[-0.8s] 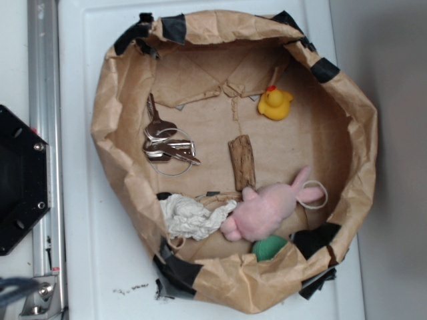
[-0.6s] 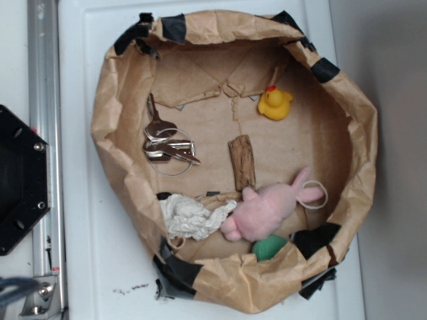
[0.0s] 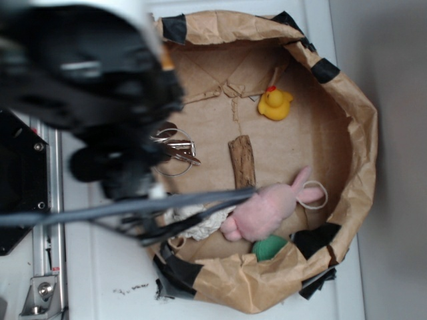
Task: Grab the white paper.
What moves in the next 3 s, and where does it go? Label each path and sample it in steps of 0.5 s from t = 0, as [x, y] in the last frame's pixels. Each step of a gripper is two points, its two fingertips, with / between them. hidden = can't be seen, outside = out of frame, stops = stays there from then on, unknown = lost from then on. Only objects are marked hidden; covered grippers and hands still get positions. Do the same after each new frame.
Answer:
crumpled white paper: [193, 217] [193, 217] hidden hidden hidden hidden [234, 133]
black robot gripper: [117, 143]/[167, 133] [187, 159]/[240, 146] [185, 187]/[230, 175] [184, 216]/[221, 205] [191, 208]/[221, 199] [201, 181]/[226, 173] [208, 140]/[234, 130]

